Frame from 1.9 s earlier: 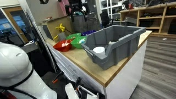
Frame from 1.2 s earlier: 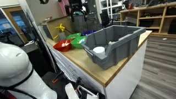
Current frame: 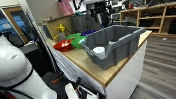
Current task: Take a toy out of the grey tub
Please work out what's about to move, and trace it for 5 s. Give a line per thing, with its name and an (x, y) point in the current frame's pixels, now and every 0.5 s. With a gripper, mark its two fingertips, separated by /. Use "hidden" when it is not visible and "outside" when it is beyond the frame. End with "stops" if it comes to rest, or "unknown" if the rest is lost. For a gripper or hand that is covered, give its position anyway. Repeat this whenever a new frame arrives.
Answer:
gripper: (108, 21)/(97, 22) (125, 23)/(113, 24) (120, 30)/(109, 30) (123, 34)/(111, 34) (123, 37)/(112, 37) (123, 36)/(112, 37) (119, 40)/(109, 40) (118, 44)/(109, 44) (114, 45)/(111, 45) (112, 45)/(112, 45) (111, 39)/(111, 39)

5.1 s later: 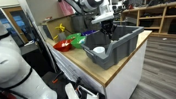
small beige plush toy: (114, 43) (114, 43) hidden hidden hidden hidden (111, 42) (111, 42) (111, 42) (111, 42) (110, 43)
grey plastic tub: (112, 46) (112, 46) (111, 45) (109, 45) stops
gripper: (111, 38)/(111, 38) (114, 42)/(108, 43) (114, 43)/(106, 45) (111, 44)/(109, 45) (110, 45)/(110, 45) (110, 43)/(110, 43) (109, 38)/(109, 38) (114, 39)/(108, 41) (118, 38)/(109, 42) (118, 41)/(110, 44) (113, 44)/(111, 44)

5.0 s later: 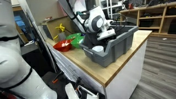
small beige plush toy: (110, 43) (109, 39) (107, 30) (101, 23) (95, 19) (93, 25) (93, 27) (93, 26) (89, 28) (88, 28) hidden
gripper: (113, 44)/(111, 44) (112, 42)/(112, 42) (111, 34)/(111, 34) (105, 28)/(105, 28) (99, 24)/(99, 24) (95, 29)/(95, 29) (95, 31)/(95, 31) (95, 30)/(95, 30) (91, 31)/(91, 31) (91, 30)/(89, 30) (93, 29)/(87, 29)

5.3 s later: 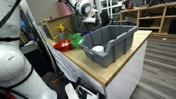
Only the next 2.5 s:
gripper: (95, 29)/(88, 28) (96, 27)/(89, 27) (96, 26)/(89, 25) (94, 26)/(87, 25) (90, 26)/(82, 26) (85, 26)/(78, 26)

